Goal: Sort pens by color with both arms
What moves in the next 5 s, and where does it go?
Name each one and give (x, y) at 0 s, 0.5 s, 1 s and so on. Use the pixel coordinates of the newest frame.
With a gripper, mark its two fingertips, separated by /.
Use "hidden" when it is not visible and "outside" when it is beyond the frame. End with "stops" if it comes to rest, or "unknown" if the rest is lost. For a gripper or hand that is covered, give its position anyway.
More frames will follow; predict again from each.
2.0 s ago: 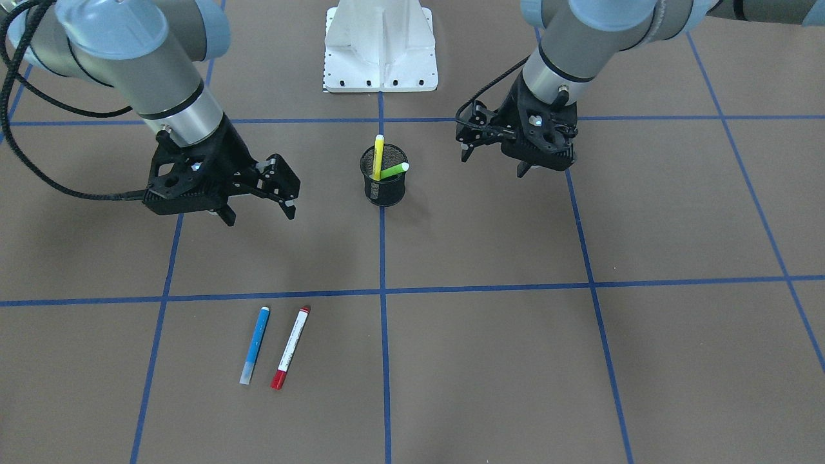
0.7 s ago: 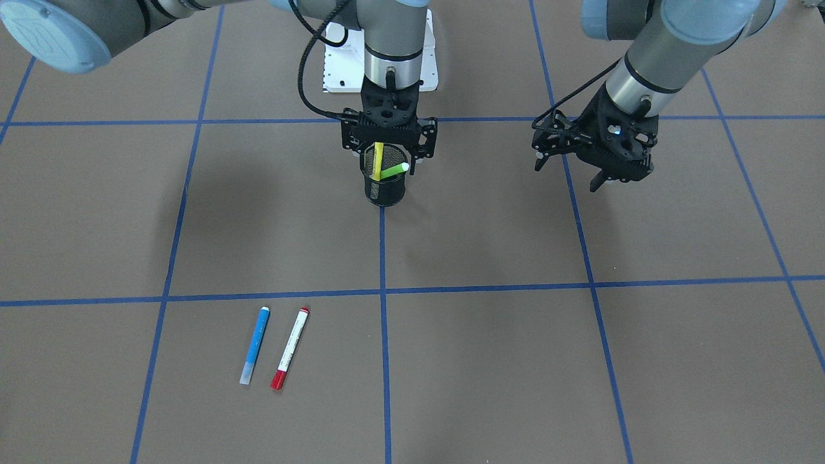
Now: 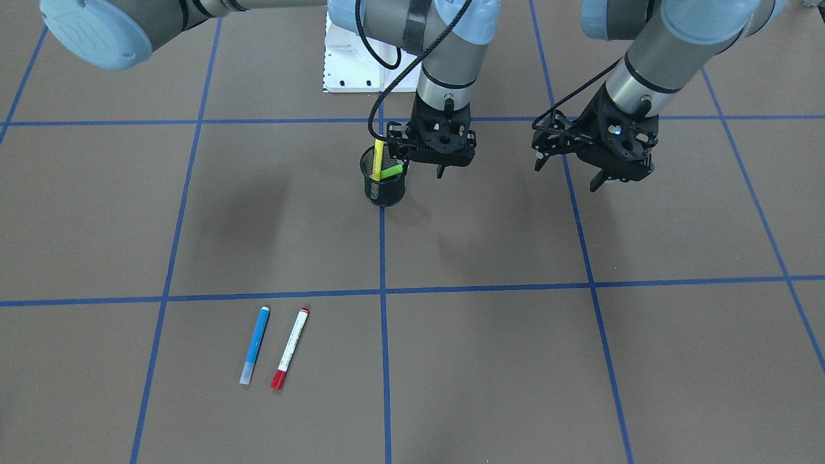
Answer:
robot's right gripper: (436, 175)/(405, 172) (428, 176)/(400, 173) (422, 174)/(398, 171) (417, 174)/(394, 171) (414, 172)/(394, 169) (411, 171)/(392, 168) (407, 169)/(392, 167) (404, 168)/(395, 167) (404, 164)/(395, 163) stops

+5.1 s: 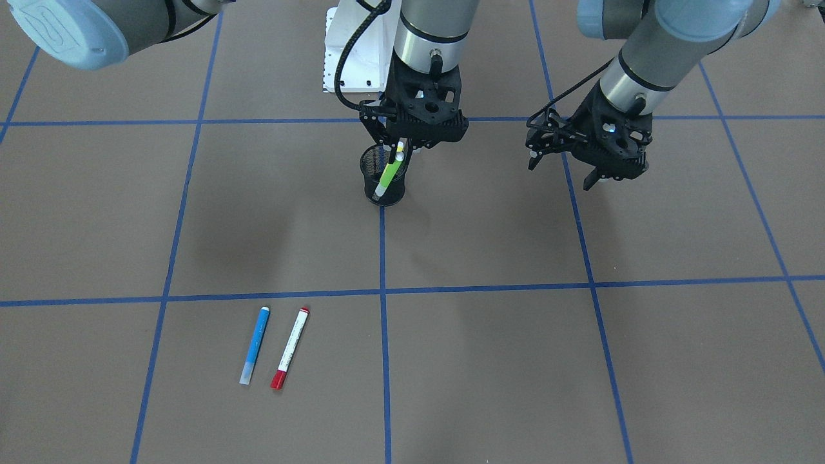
green highlighter pen: (389, 173) (378, 237) (366, 301) (353, 344) (338, 362) (328, 358) (318, 348) (309, 338) stops
robot's left gripper: (583, 186)/(533, 167) (582, 186)/(532, 167) (582, 187)/(532, 167) (580, 187)/(531, 168) (580, 188)/(531, 169) (580, 187)/(530, 168) (580, 186)/(530, 167) (579, 186)/(529, 168) (566, 179)/(515, 167) (534, 165)/(484, 157) (484, 134)/(433, 133)
robot's right gripper: (403, 162)/(392, 161) (395, 196)/(383, 195) (380, 265)/(368, 264) (364, 333)/(352, 331) (352, 343)/(341, 341) (350, 342)/(339, 339) (364, 342)/(332, 335) (395, 327)/(340, 317) (407, 315)/(348, 310) (355, 309)/(291, 308) (278, 295)/(209, 301)

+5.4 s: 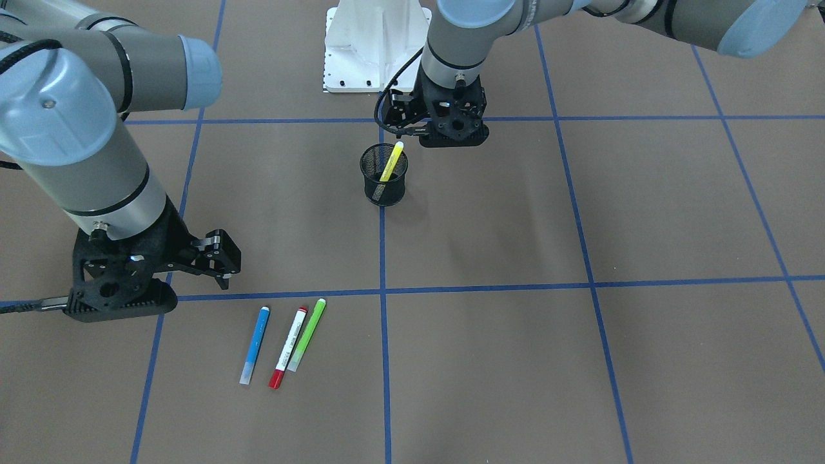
robot's left gripper: (451, 132)/(401, 133) (432, 146)/(385, 142) (430, 158)/(391, 150) (419, 159)/(387, 152) (415, 157)/(387, 151) (412, 155)/(389, 150) (410, 153)/(388, 147) (407, 152)/(390, 148) (402, 149)/(393, 147) (399, 143)/(391, 140) (409, 122)/(400, 119)
robot's right gripper: (227, 285)/(156, 294) (181, 268)/(106, 280) (177, 266)/(102, 278) (177, 266)/(103, 278) (180, 266)/(106, 278) stops

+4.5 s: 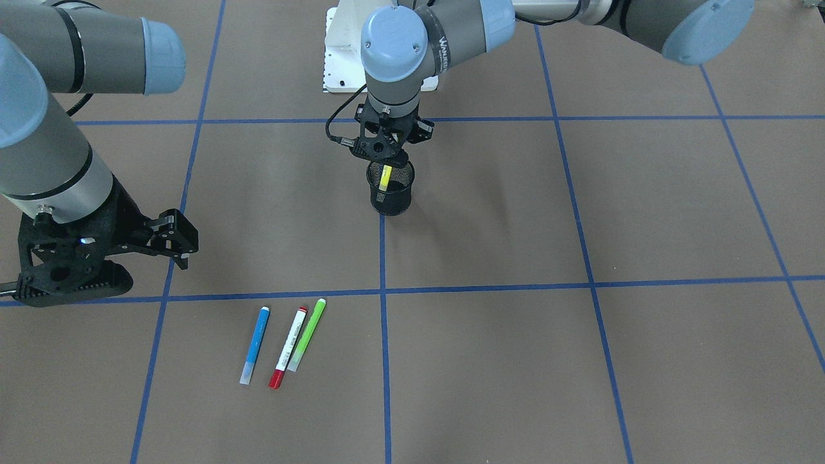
yellow highlighter pen: (387, 171) (395, 163) (404, 155) (409, 160) (394, 228) (381, 273) (369, 312) (356, 350) (352, 363) stops
robot's left gripper: (399, 142)/(391, 140) (410, 121)/(400, 118) (421, 106)/(411, 103) (425, 125)/(415, 122) (411, 193)/(401, 190) (390, 276)/(380, 273) (370, 322)/(360, 319) (367, 334)/(355, 329) (379, 334)/(336, 318) (380, 330)/(329, 312) (404, 296)/(351, 283)

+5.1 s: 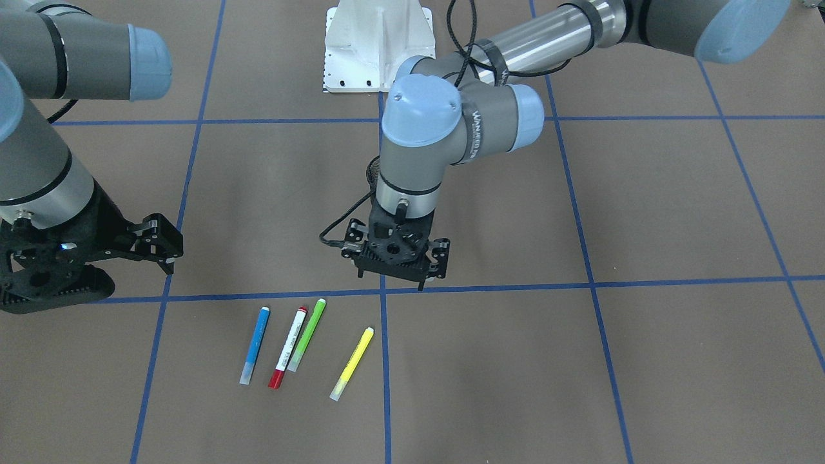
robot's left gripper: (418, 287)/(364, 275) (540, 234)/(484, 219) (695, 217)/(633, 196) outside/(787, 183) outside outside stops
robot's right gripper: (171, 269)/(97, 283) (67, 277)/outside outside outside outside outside outside outside outside stops

